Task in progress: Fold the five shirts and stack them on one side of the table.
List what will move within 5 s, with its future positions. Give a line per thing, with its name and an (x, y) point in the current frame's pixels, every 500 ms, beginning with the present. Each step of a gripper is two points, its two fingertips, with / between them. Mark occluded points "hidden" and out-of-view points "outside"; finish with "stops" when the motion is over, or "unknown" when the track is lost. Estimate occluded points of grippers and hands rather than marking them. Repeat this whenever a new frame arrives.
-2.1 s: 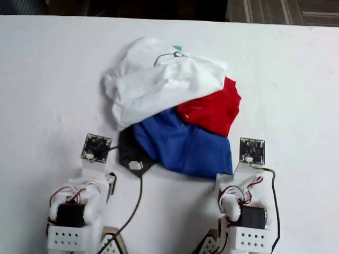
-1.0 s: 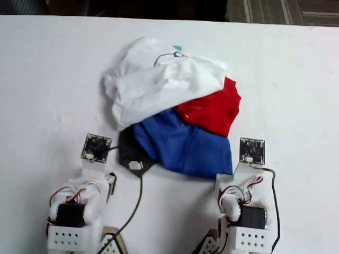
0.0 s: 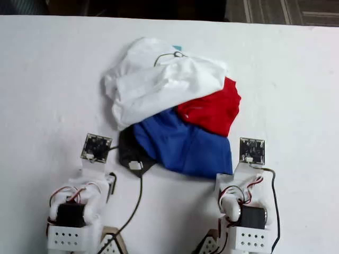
white shirt: (158, 82) (158, 82) (158, 82) (158, 82) (158, 82) (158, 82) (152, 78) (139, 69) (88, 94) (37, 120) (36, 120)
left gripper: (109, 179)/(104, 178) (108, 174)/(100, 172) (107, 170)/(96, 166) (110, 161)/(95, 156) (129, 134)/(107, 129) (149, 107)/(118, 102) (134, 100)/(115, 93) (85, 78)/(81, 78) outside outside (109, 91)/(79, 89)

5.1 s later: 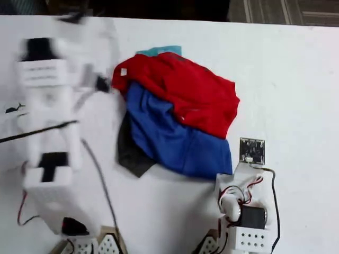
red shirt: (184, 91) (184, 91) (181, 96) (126, 87) (72, 106) (28, 126) stops
blue shirt: (176, 134) (176, 134) (175, 137) (114, 119) (59, 128) (16, 141) (15, 143) stops
dark grey shirt: (148, 134) (148, 134) (148, 134) (106, 127) (83, 131) (68, 137) stops
left gripper: (109, 91)/(79, 89) (174, 110)/(148, 102) (160, 115)/(156, 113) (95, 86)/(90, 86) outside outside outside (72, 75)/(40, 83) (109, 107)/(79, 102) stops
right gripper: (225, 179)/(230, 179) (225, 179)/(230, 179) (225, 179)/(230, 179) (225, 179)/(230, 179) (225, 179)/(230, 179) (224, 179)/(230, 179) (224, 179)/(229, 179) (224, 178)/(229, 178) (215, 169)/(221, 169) (220, 149)/(225, 148) (228, 124)/(233, 124)

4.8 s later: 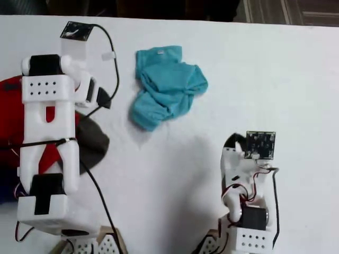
teal shirt: (166, 87) (166, 87) (166, 87) (166, 87) (166, 94) (167, 117) (168, 145) (168, 145) (168, 145) (168, 145) (166, 143)
left gripper: (110, 108)/(80, 104) (112, 106)/(82, 102) (136, 90)/(107, 89) (162, 103)/(136, 99) (163, 107)/(154, 104) (171, 117)/(159, 110) (183, 129)/(160, 116) (165, 112)/(141, 102) (166, 114)/(154, 107) (169, 115)/(164, 111) (164, 120)/(160, 117)
right gripper: (233, 134)/(238, 134) (220, 108)/(225, 108) (204, 115)/(209, 113) (200, 119)/(205, 118) (207, 117)/(212, 116) (218, 117)/(223, 117) (229, 117)/(234, 119) stops

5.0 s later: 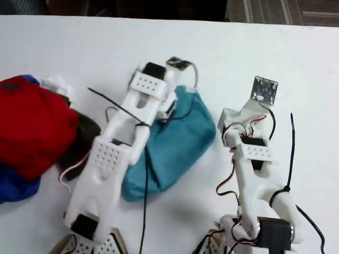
teal shirt: (166, 143) (175, 142) (184, 142) (182, 143) (183, 143) (185, 142) (193, 139) (215, 134) (218, 150) (224, 147) (224, 147)
left gripper: (164, 120)/(160, 117) (192, 119)/(188, 115) (220, 118)/(215, 114) (200, 90)/(168, 81) (117, 109)/(83, 104) (71, 128)/(40, 129) (58, 131)/(27, 135) (67, 129)/(34, 128) (73, 136)/(41, 133) (55, 135)/(24, 139) (51, 135)/(21, 139)
right gripper: (227, 117)/(232, 119) (236, 117)/(242, 118) (246, 117)/(251, 118) (233, 116)/(239, 118) (182, 130)/(189, 127) (163, 158)/(171, 152) (193, 151)/(198, 148) (237, 141)/(241, 140) (213, 138)/(229, 132) (157, 156)/(172, 143) (177, 132)/(182, 130)

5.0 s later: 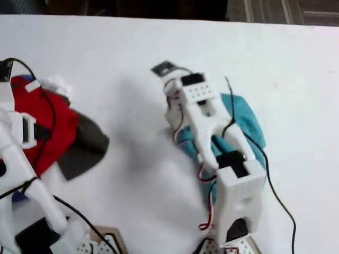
teal shirt: (224, 147) (210, 142) (202, 140) (210, 144) (214, 146) (215, 146) (215, 146) (216, 146) (202, 131) (184, 113) (169, 104)
left gripper: (51, 135)/(21, 139) (51, 134)/(21, 137) (71, 135)/(42, 136) (124, 140)/(95, 132) (161, 142)/(137, 129) (176, 143)/(157, 129) (178, 140)/(165, 129) (176, 134)/(170, 130) (147, 118)/(142, 115) (111, 99)/(106, 98) (82, 92)/(77, 91)
right gripper: (177, 132)/(182, 130) (162, 98)/(167, 96) (177, 93)/(182, 91) (243, 113)/(248, 112) (274, 121)/(278, 121) (276, 122)/(280, 122) (275, 122)/(280, 122) (275, 122)/(279, 122) (264, 101)/(269, 100) (252, 76)/(257, 74) (238, 65)/(244, 62)

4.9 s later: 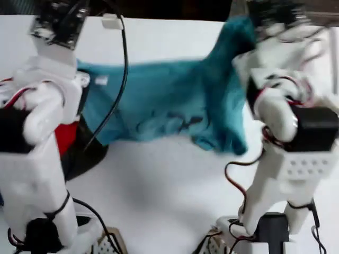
teal shirt: (171, 98) (165, 128) (162, 146) (162, 146) (162, 147) (162, 147) (162, 147) (162, 147) (162, 147) (162, 147) (162, 143)
left gripper: (82, 85)/(76, 84) (86, 120)/(81, 119) (88, 141)/(83, 140) (87, 140)/(82, 139) (86, 140)/(82, 139) stops
right gripper: (242, 55)/(248, 52) (224, 103)/(229, 100) (207, 131)/(214, 128) (192, 129)/(204, 125) (191, 130)/(203, 125) (194, 129)/(205, 126) (195, 128)/(205, 125) (191, 127)/(202, 124) (192, 128)/(201, 126) (197, 130)/(203, 128) (201, 115)/(205, 113)

